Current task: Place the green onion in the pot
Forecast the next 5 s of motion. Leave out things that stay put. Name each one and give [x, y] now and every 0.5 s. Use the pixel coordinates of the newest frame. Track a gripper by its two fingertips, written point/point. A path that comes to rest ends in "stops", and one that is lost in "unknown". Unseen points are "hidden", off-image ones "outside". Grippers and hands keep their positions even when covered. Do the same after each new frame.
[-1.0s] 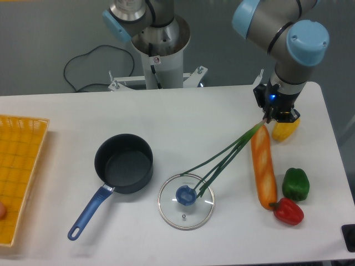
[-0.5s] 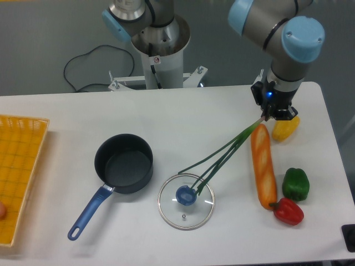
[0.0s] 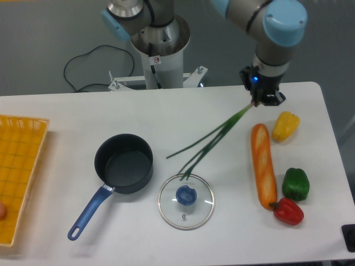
green onion: [214, 139] [187, 120] [170, 120] [156, 123] [145, 125] [141, 129] [141, 135] [141, 141] [141, 146] stops
gripper: [258, 104]/[254, 101] [231, 86]/[228, 83] [209, 81]/[205, 79] [193, 84]/[189, 81] [175, 88]/[171, 85] [173, 87]/[169, 85] [168, 94]/[164, 92] [166, 104]/[162, 102] [166, 111]/[161, 109] [166, 115]/[162, 112] [168, 115]/[162, 112]

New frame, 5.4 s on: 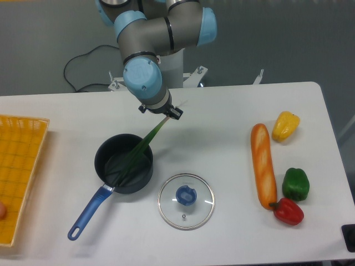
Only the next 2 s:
gripper: [169, 115]/[162, 111] [174, 120]/[159, 111] [184, 126]/[158, 113] [206, 142]/[178, 130] [238, 157]/[211, 138]

